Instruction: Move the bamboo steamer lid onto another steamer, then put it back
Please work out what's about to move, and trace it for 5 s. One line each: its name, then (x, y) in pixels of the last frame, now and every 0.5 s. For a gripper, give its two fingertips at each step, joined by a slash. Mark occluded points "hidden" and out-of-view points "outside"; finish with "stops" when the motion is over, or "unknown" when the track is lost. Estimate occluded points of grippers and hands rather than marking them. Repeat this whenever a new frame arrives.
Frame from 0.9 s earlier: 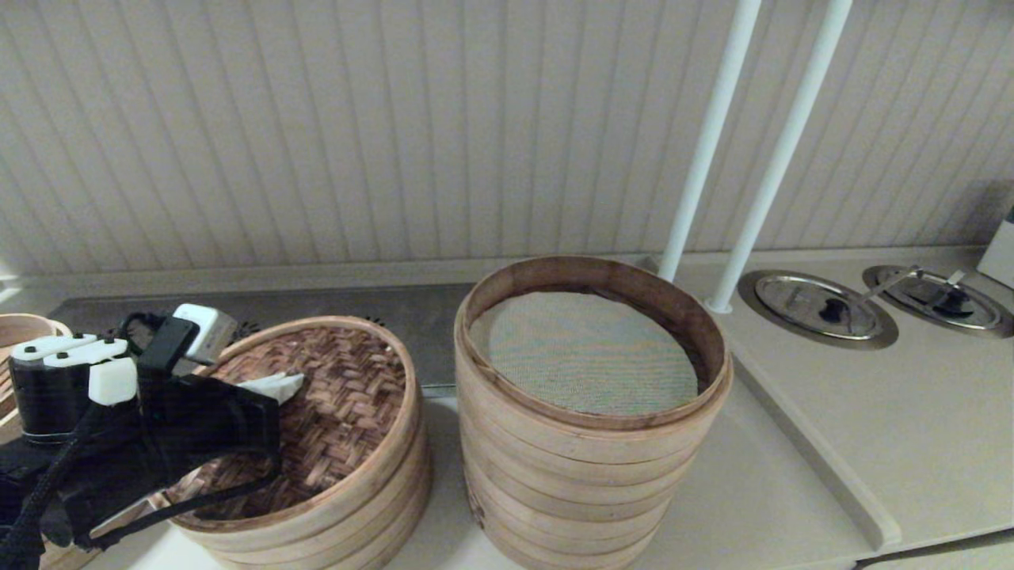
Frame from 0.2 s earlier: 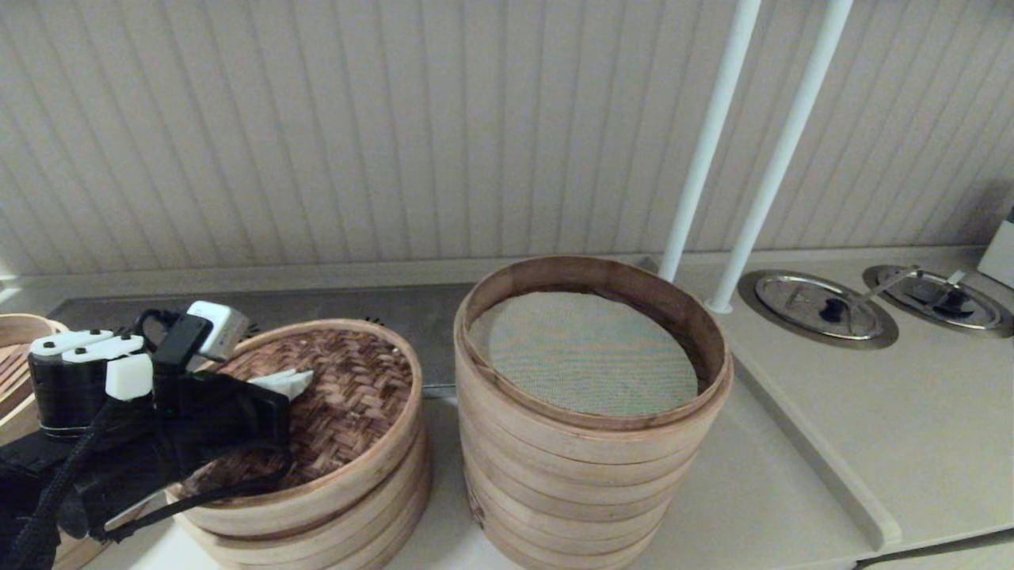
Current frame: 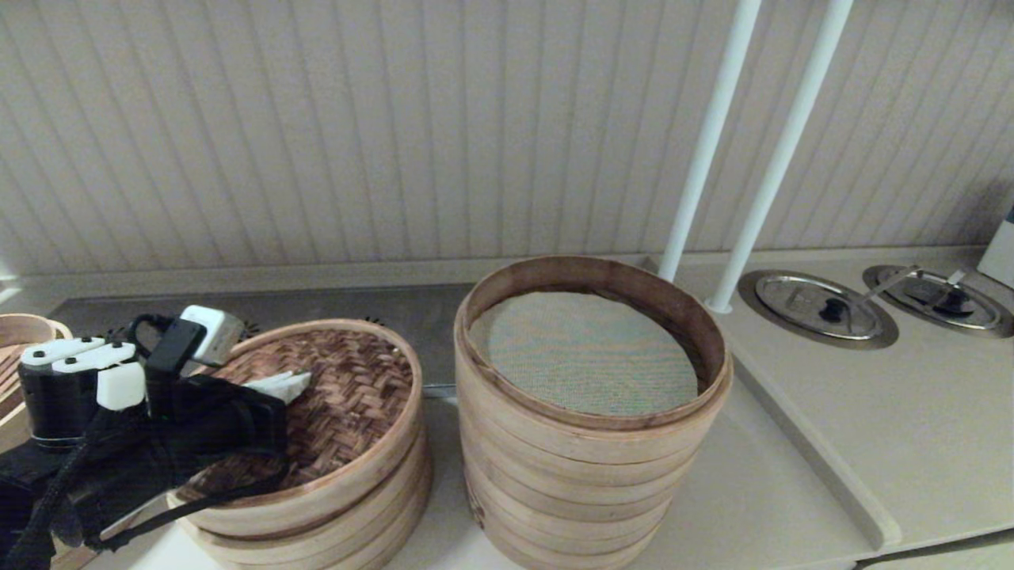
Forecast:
robot's left gripper: (305, 375)/(307, 376) (301, 375)/(302, 375) (301, 376)/(305, 377) (272, 359)/(319, 370) (186, 341)/(265, 350) (65, 347)/(177, 353) outside/(7, 467) outside outside outside outside

